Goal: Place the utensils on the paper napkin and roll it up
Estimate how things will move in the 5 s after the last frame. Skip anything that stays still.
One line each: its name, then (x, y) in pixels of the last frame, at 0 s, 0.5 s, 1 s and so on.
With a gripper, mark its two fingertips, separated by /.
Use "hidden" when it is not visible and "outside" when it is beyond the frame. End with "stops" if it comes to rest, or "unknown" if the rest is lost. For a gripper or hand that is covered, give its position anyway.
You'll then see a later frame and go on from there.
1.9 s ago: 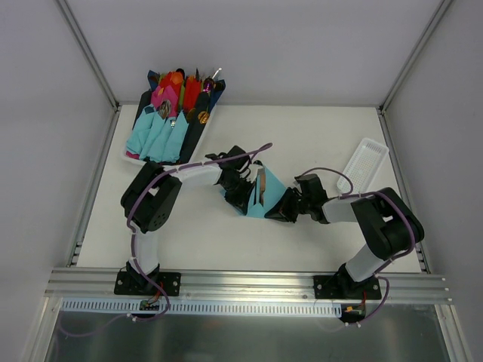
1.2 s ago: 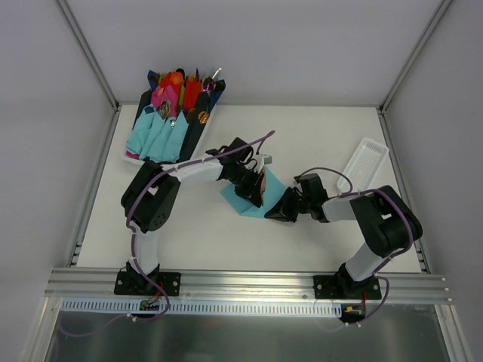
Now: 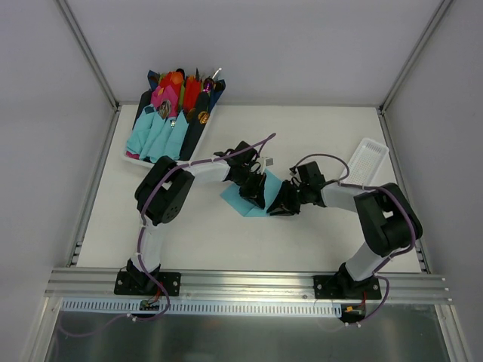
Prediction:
teal paper napkin: (257, 196) (259, 195) (259, 195) (258, 195) (258, 194) (256, 193) (253, 192) (251, 192) stops
robot's left gripper: (264, 207)/(264, 207) (264, 207)/(264, 207) (264, 206)/(265, 206) (264, 206)/(265, 206) (263, 205)/(263, 205) (263, 204)/(263, 205) (263, 204)/(263, 204) (263, 204)/(263, 204) (258, 196)/(259, 196) (249, 202)/(250, 202) (246, 199)/(246, 199)
robot's right gripper: (268, 211)/(271, 213) (288, 192)/(296, 197) (291, 189)/(300, 196) (279, 187)/(285, 195) (281, 197)/(284, 201) (274, 197)/(274, 198) (268, 193)/(268, 193) (263, 196)/(263, 196) stops

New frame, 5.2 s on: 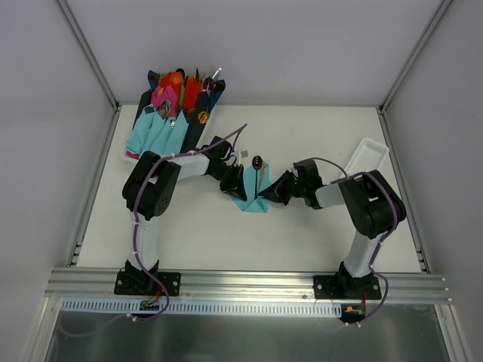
robot's left gripper: (246, 199)/(246, 199) (246, 199)/(246, 199) (245, 199)/(245, 199) (247, 190)/(248, 190) (246, 195)/(250, 195) (250, 199)/(255, 199) (254, 205)/(258, 205) (258, 201)/(258, 201) (256, 200)/(260, 201) (253, 203)/(258, 204) (256, 205)/(259, 205)
robot's right gripper: (259, 194)/(259, 194) (253, 194)/(253, 194) (249, 191)/(253, 197) (251, 191)/(256, 198) (260, 191)/(263, 194) stops

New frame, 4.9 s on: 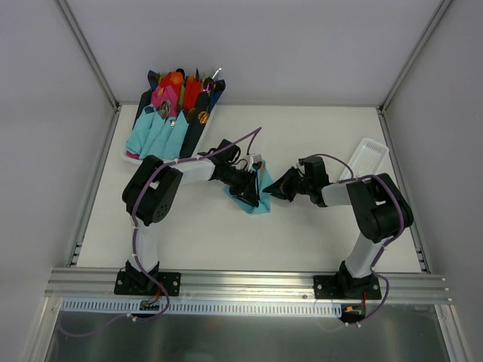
robot's left gripper: (255, 205)/(259, 205) (257, 204)/(258, 204) (259, 201)/(259, 201) (258, 201)/(258, 201) (257, 201)/(257, 201) (247, 195)/(249, 196) (240, 177)/(244, 177) (250, 173)/(252, 172) (255, 183)/(256, 182) (249, 188)/(250, 188) (249, 188)/(249, 188)
robot's right gripper: (264, 190)/(264, 190) (264, 190)/(264, 190) (264, 193)/(264, 193) (259, 191)/(259, 191) (254, 188)/(255, 190) (251, 180)/(253, 191) (250, 178)/(253, 190) (251, 184)/(252, 190) (251, 187)/(252, 191) (253, 191)/(253, 192) (253, 181)/(253, 181)

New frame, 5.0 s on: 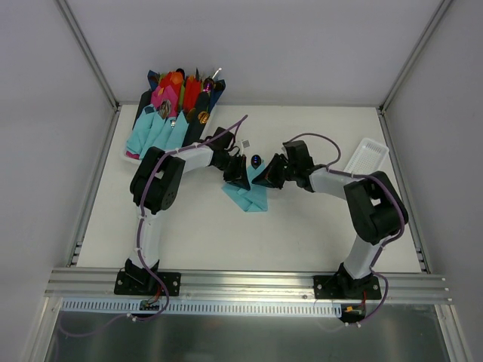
robot's left gripper: (249, 188)/(249, 188) (249, 188)/(249, 188) (249, 188)/(249, 188) (249, 188)/(249, 188) (248, 188)/(249, 188) (247, 187)/(248, 187) (250, 199)/(250, 199) (253, 209)/(254, 209) (250, 206)/(251, 206) (253, 191)/(255, 191) (251, 197)/(253, 197)

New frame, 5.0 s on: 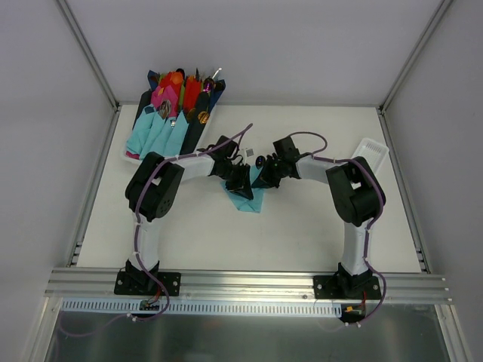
robot's left gripper: (251, 197)/(253, 197) (247, 196)/(248, 195) (245, 197)/(246, 196) (243, 198)/(244, 198) (243, 198)/(244, 198) (240, 196)/(243, 197) (220, 176)/(230, 178) (220, 175)/(229, 176) (229, 180)/(230, 180) (242, 176)/(243, 176) (251, 198)/(251, 198)
robot's right gripper: (253, 187)/(253, 187) (250, 185)/(253, 187) (256, 176)/(257, 178) (256, 180)/(257, 181) (252, 176)/(253, 177) (254, 182)/(254, 182) (255, 183)/(255, 183) stops

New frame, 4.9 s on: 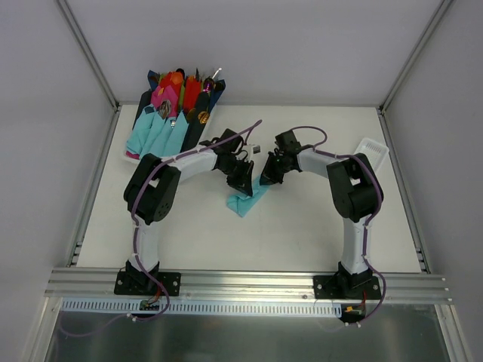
robot's left gripper: (252, 194)/(252, 194) (249, 198)/(249, 198) (248, 197)/(249, 197) (248, 197)/(249, 197) (248, 196)/(248, 196) (253, 194)/(254, 194) (264, 203)/(264, 203) (261, 207)/(261, 207) (258, 207)/(259, 207) stops
robot's right gripper: (257, 184)/(257, 184) (259, 185)/(259, 185) (263, 184)/(263, 184) (259, 187)/(259, 187) (260, 189)/(260, 189) (260, 189)/(260, 189) (262, 191)/(262, 191) (262, 191)/(262, 191) (281, 177)/(282, 178) (259, 180)/(260, 180) (260, 193)/(260, 194)

